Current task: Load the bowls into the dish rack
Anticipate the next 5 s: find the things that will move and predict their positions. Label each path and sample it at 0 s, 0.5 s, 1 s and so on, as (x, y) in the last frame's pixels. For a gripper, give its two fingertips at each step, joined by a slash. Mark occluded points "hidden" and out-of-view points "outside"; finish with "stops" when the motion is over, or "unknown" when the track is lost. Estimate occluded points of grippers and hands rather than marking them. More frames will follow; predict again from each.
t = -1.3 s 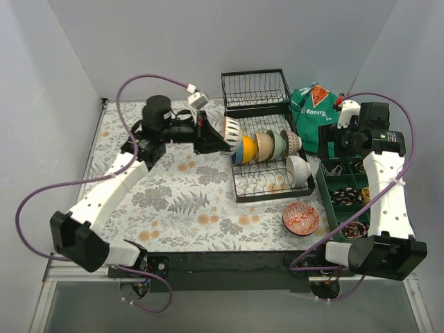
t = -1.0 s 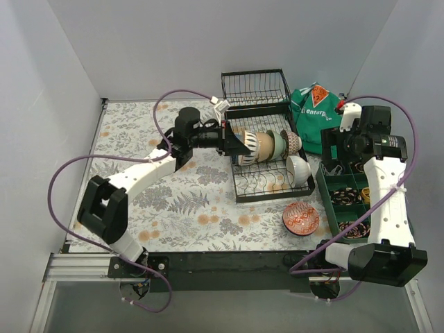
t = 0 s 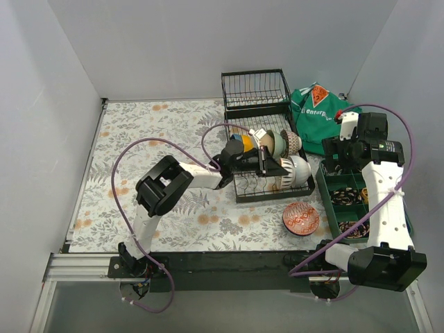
blue zigzag bowl with orange interior: (301, 218) (301, 218) (301, 218) (301, 218) (301, 218) (301, 218) (301, 218) (301, 218) (302, 218) (302, 211) (300, 193)
robot's left gripper: (288, 173)/(289, 173) (293, 172)/(293, 171) (287, 170)/(288, 170) (279, 174)/(284, 173) (253, 170)/(262, 176) (290, 182)/(283, 198) (294, 217)/(285, 229) (294, 227)/(288, 234) (292, 230)/(290, 232) (296, 225)/(295, 227) (295, 205)/(294, 206)
robot's right gripper: (329, 167)/(355, 161) (328, 170)/(354, 164) (326, 171)/(351, 166) (324, 170)/(349, 165) (320, 170)/(345, 165) (322, 159)/(347, 154) (335, 134)/(364, 133) (332, 139)/(361, 138) (331, 140)/(359, 139) stops

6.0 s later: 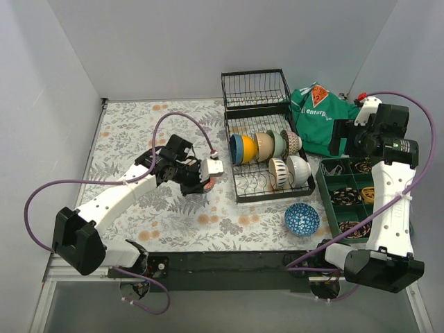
blue zigzag bowl with orange interior: (198, 180) (183, 179) (182, 178) (182, 177) (183, 174) (202, 162) (249, 161) (265, 168) (266, 166) (262, 168) (262, 172)
robot's left gripper: (204, 191)/(204, 193) (193, 193)/(194, 196) (191, 191)/(191, 193) (190, 188)/(191, 192) (189, 186)/(189, 187) (218, 161)/(218, 163) (256, 176)/(256, 177) (270, 168)/(270, 167) (271, 160)/(272, 159) (266, 161)/(267, 160) (267, 170)/(267, 170)
robot's right gripper: (330, 147)/(357, 147) (328, 147)/(355, 147) (328, 147)/(355, 147) (330, 147)/(356, 147) (331, 147)/(358, 148) (332, 147)/(359, 148) (336, 150)/(364, 150) (337, 157)/(365, 156) (338, 162)/(366, 161) stops

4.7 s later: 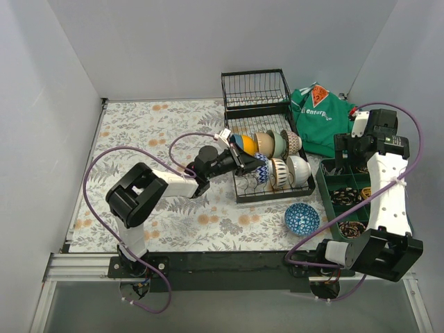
red patterned bowl with blue interior: (302, 219) (302, 219) (302, 219) (302, 219) (305, 220) (315, 224) (315, 224) (315, 224) (315, 224) (312, 221) (292, 209)
robot's left gripper: (264, 162)/(265, 162) (269, 170)/(269, 169) (259, 171)/(263, 167) (252, 173)/(255, 183) (286, 209)/(278, 222) (288, 228)/(279, 239) (292, 217)/(282, 230) (305, 214)/(294, 227) (301, 229)/(291, 237) (298, 231)/(296, 232) (276, 233)/(274, 234)
robot's right gripper: (338, 164)/(366, 163) (338, 165)/(365, 163) (336, 164)/(363, 162) (332, 159)/(359, 158) (341, 139)/(371, 139) (338, 149)/(367, 149) (338, 149)/(367, 149) (338, 149)/(367, 150) (337, 154)/(366, 155) (336, 156)/(364, 157) (334, 156)/(362, 157)

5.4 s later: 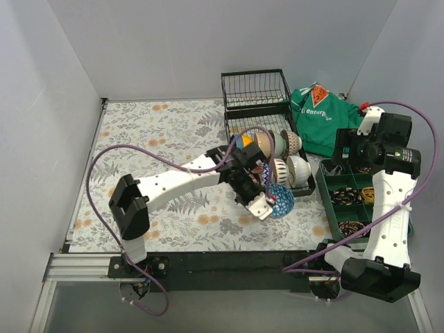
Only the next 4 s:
red patterned bowl with blue interior: (277, 200) (265, 168) (248, 151) (243, 163) (243, 168) (247, 179) stops
robot's left gripper: (264, 213)/(263, 214) (266, 174)/(267, 175) (251, 139)/(252, 138) (245, 152)/(246, 151) (247, 158)/(248, 156) (250, 172)/(251, 171) (246, 171)/(248, 169) (238, 172)/(247, 160) (196, 138)/(211, 129)
robot's right gripper: (333, 156)/(361, 157) (334, 145)/(362, 146) (336, 148)/(363, 148) (337, 155)/(364, 155) (335, 159)/(362, 159) (333, 165)/(359, 165) (331, 165)/(356, 165) (330, 165)/(355, 165) (326, 158)/(351, 159)

